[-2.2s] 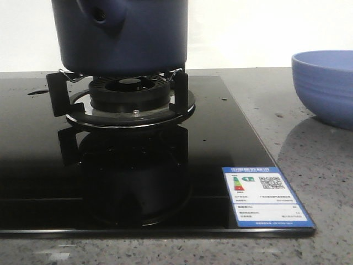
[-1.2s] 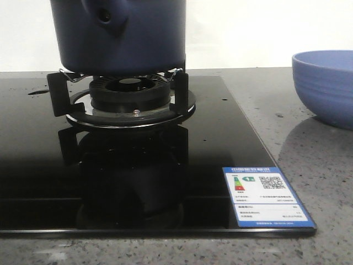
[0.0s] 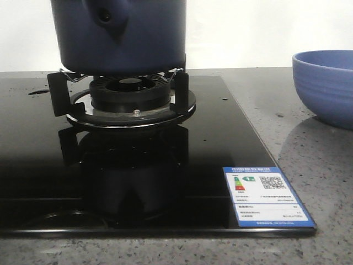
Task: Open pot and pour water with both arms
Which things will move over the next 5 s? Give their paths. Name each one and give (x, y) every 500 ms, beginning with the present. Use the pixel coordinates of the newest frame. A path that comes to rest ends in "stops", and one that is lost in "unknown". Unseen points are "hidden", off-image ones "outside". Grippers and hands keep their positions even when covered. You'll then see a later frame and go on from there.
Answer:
light blue bowl: (349, 89) (349, 89) (328, 44) (307, 0) hidden hidden hidden hidden hidden hidden hidden

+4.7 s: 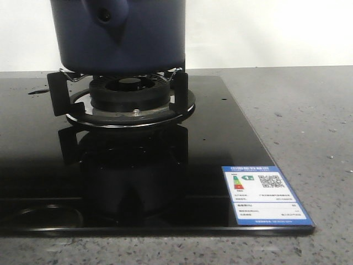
light blue bowl: hidden hidden hidden hidden (332, 60) (328, 82) (326, 83) (324, 85) stops

